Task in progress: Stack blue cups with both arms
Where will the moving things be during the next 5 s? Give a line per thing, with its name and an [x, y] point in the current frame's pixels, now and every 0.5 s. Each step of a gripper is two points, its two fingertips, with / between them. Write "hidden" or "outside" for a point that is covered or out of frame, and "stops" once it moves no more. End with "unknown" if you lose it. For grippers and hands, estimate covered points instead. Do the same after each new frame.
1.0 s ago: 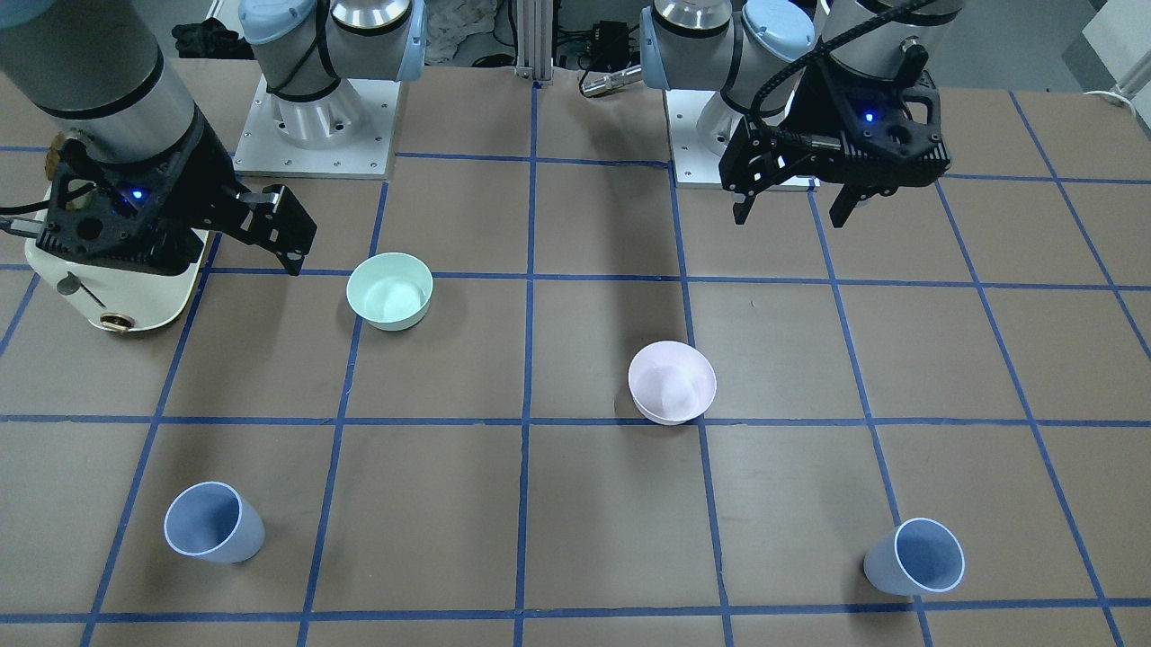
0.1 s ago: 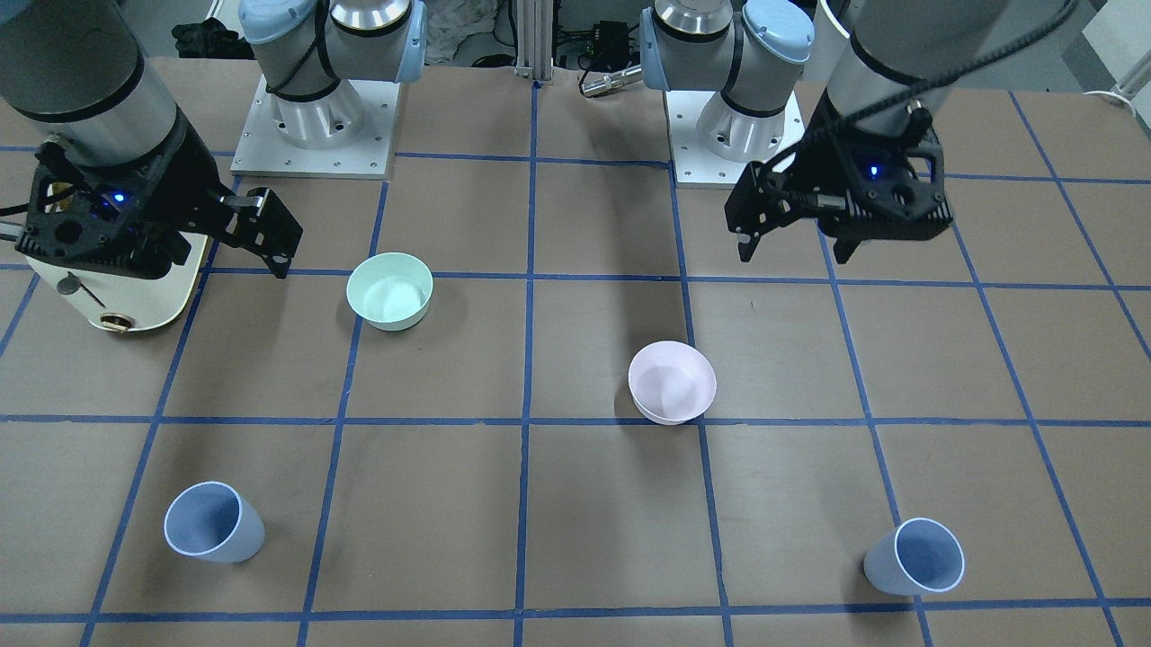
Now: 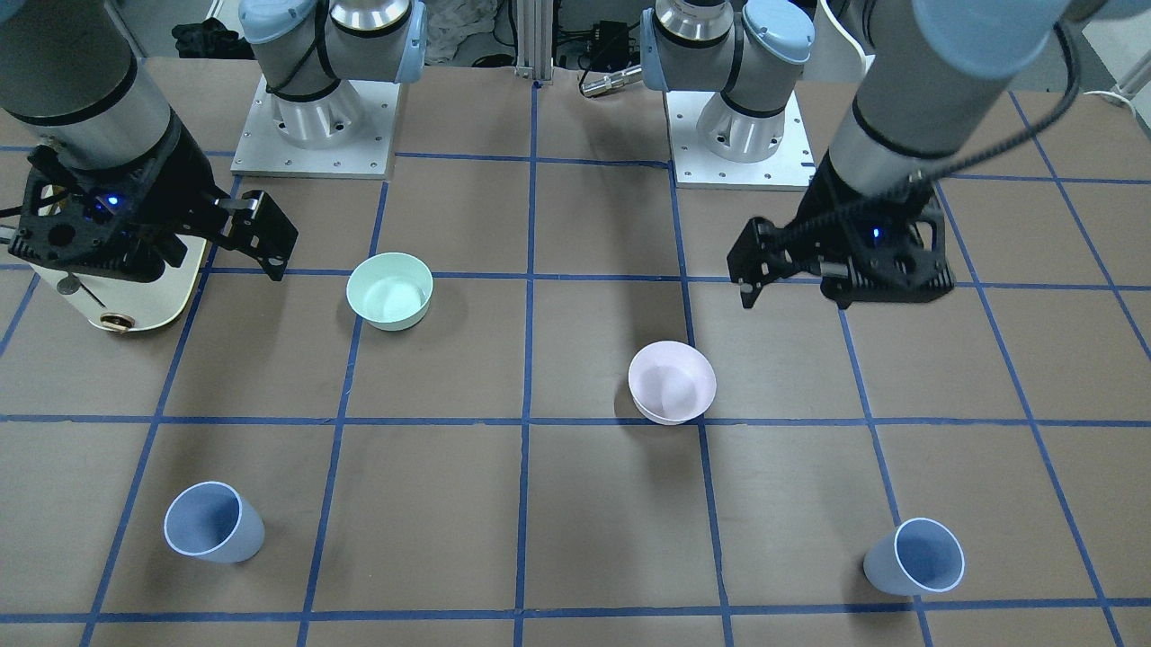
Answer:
blue cup: [214, 523] [214, 523] [214, 523] [214, 523] [213, 522] [212, 521] [210, 519] [269, 469] [327, 419] [395, 406] [466, 408]
blue cup: [914, 557] [914, 557] [910, 556] [905, 553] [819, 530] [672, 491] [525, 453] stops
robot's left gripper: [835, 303]/[749, 302] [889, 468]/[809, 475] [914, 520]/[841, 525] [882, 545]/[861, 546] [836, 548]/[831, 548] [578, 492]/[573, 492] [495, 443]/[491, 443] [524, 433]/[483, 433] [621, 312]/[538, 313] [707, 226]/[625, 232] [825, 236]/[738, 238]
robot's right gripper: [278, 274]/[187, 261] [261, 293]/[171, 278] [219, 402]/[132, 389] [198, 495]/[114, 487] [212, 525]/[133, 518] [211, 525]/[157, 520] [182, 516]/[178, 515] [180, 469]/[176, 469] [272, 411]/[268, 410] [417, 372]/[414, 371] [467, 386]/[463, 385]

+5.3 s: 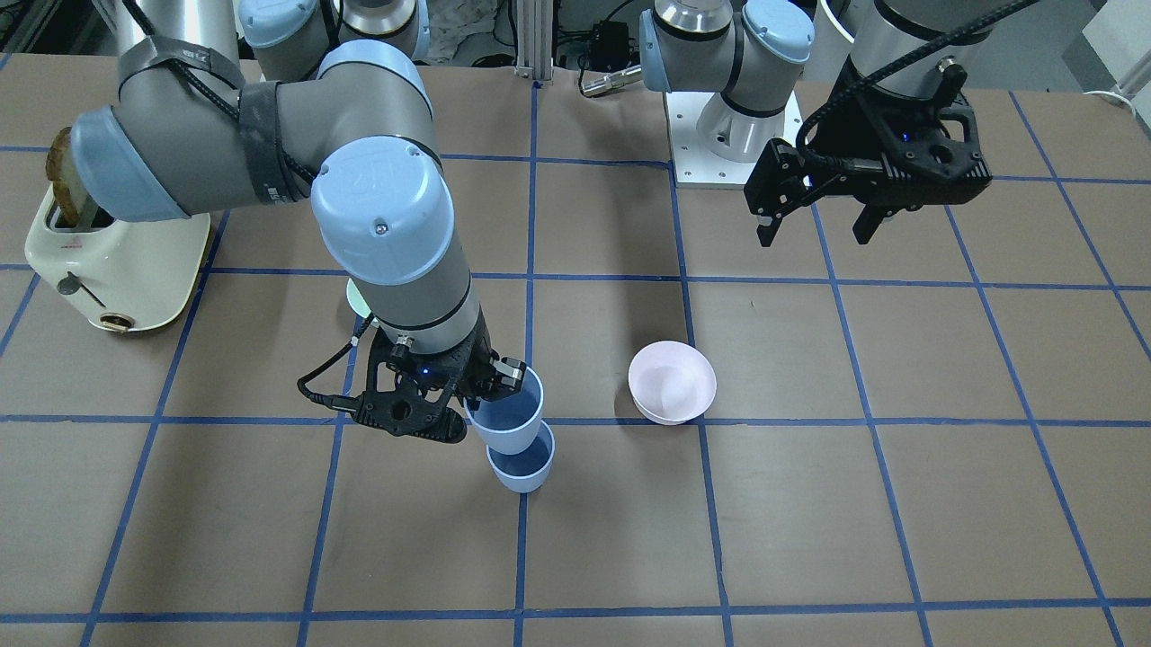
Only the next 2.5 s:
blue cup: [507, 410] [512, 421] [517, 432] stops
robot's right gripper: [474, 399]/[470, 398] [487, 408]/[484, 407] [489, 414]/[482, 413] [490, 414]/[437, 403] [410, 367]/[321, 360] [316, 289]/[222, 289]

